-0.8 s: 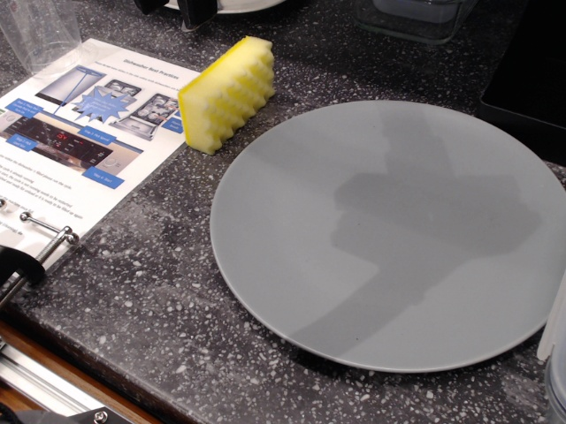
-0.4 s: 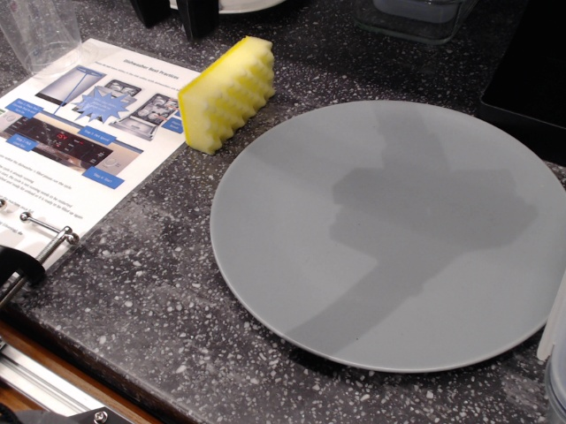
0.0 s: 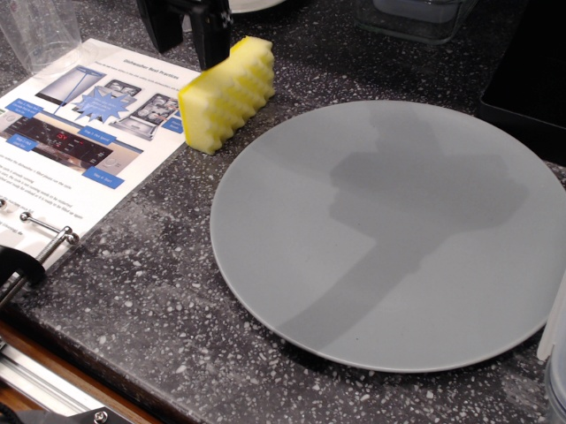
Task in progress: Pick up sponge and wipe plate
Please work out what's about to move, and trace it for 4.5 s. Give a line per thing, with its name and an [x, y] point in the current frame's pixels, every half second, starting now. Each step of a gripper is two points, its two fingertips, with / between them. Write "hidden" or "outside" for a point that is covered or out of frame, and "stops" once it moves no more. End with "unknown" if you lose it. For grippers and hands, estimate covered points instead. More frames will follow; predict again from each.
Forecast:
yellow sponge: [227, 94] [226, 94] [226, 93] [227, 91] [244, 69] [270, 101] [289, 129] [303, 151] [312, 191] [317, 227]
black robot gripper: [168, 49]/[214, 67] [177, 67]/[216, 81] [186, 77]/[216, 88] [192, 78]/[211, 85] [203, 53]/[218, 60] [228, 90]/[242, 98] [254, 121]/[268, 131] [274, 145]/[287, 157] [278, 183]/[291, 196] [278, 216]/[291, 231]

